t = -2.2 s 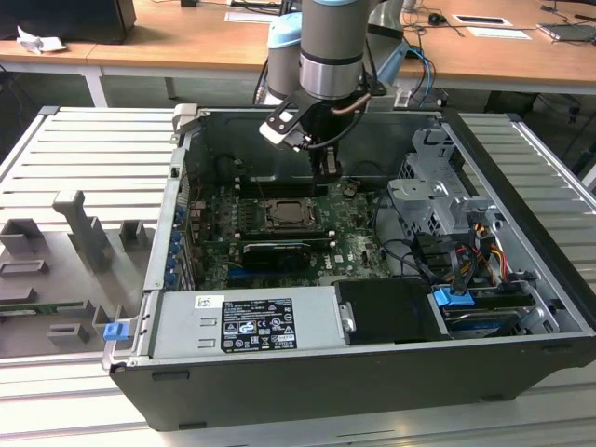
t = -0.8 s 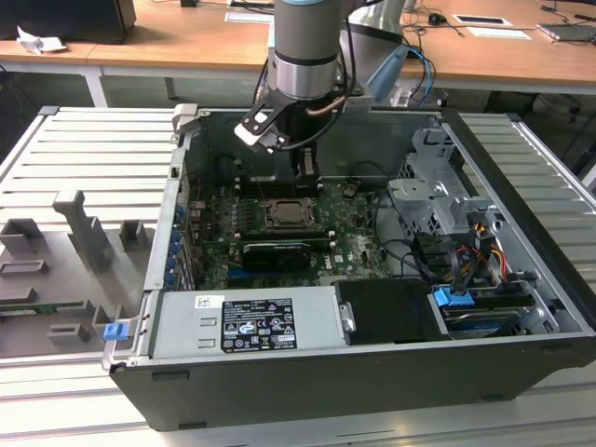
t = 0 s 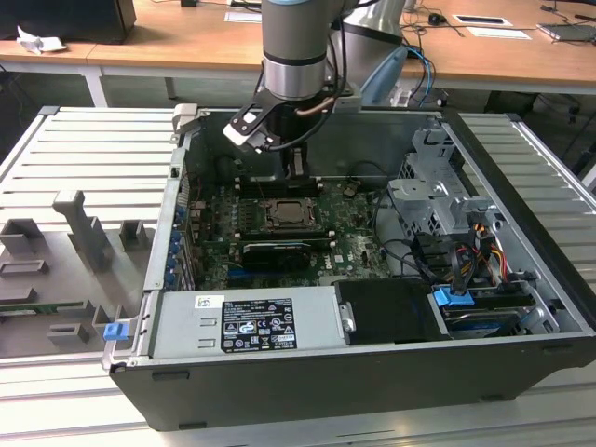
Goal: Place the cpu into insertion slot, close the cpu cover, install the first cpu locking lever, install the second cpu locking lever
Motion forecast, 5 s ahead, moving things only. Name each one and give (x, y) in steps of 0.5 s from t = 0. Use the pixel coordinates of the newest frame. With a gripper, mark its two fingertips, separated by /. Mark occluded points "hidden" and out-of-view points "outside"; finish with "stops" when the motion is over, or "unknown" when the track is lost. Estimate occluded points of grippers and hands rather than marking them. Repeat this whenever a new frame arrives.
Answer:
gripper: (291, 198)/(291, 198) (288, 198)/(288, 198) (288, 198)/(288, 197) (288, 198)/(288, 197) (288, 197)/(288, 197) (288, 196)/(288, 196) (288, 195)/(288, 194) (289, 193)/(288, 193) (289, 190)/(289, 190) stops

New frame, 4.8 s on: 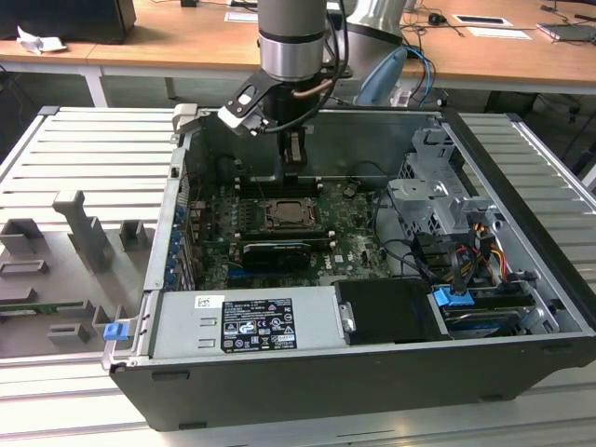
gripper: (289, 186)/(289, 186) (289, 184)/(289, 184) (289, 182)/(289, 182) (289, 180)/(289, 180) (290, 179)/(289, 179) (290, 178)/(289, 178) (290, 177)/(290, 177) (290, 176)/(290, 176) (290, 175)/(290, 175) (290, 174)/(290, 174) (290, 170)/(290, 170)

